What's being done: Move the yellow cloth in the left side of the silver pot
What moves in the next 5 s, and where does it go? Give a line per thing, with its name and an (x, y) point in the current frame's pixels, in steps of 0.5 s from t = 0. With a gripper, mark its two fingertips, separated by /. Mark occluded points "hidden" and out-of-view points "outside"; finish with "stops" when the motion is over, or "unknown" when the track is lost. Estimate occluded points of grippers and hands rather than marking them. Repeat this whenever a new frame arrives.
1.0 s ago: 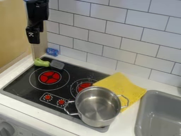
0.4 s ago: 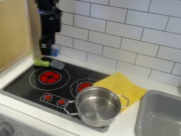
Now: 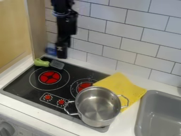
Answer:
yellow cloth: (120, 90) (120, 90) (120, 90) (120, 90) (120, 90) (119, 90) (114, 89) (102, 82) (83, 78) (66, 81) (58, 86)
silver pot: (97, 106) (97, 106) (97, 106) (97, 106) (97, 106) (97, 106) (95, 107) (94, 107) stops
green-handled gray spatula: (49, 64) (49, 64) (49, 64) (49, 64) (49, 64) (49, 64) (49, 64) (49, 64) (49, 64) (44, 64) (39, 65)
black robot gripper: (62, 58)/(67, 47) (86, 69)/(92, 58) (109, 80)/(117, 69) (107, 84)/(115, 73) (105, 88)/(113, 76) (104, 89)/(113, 77) (99, 88)/(108, 76) (87, 83)/(94, 71) (69, 80)/(75, 68) (52, 83)/(59, 70) (42, 88)/(50, 74)

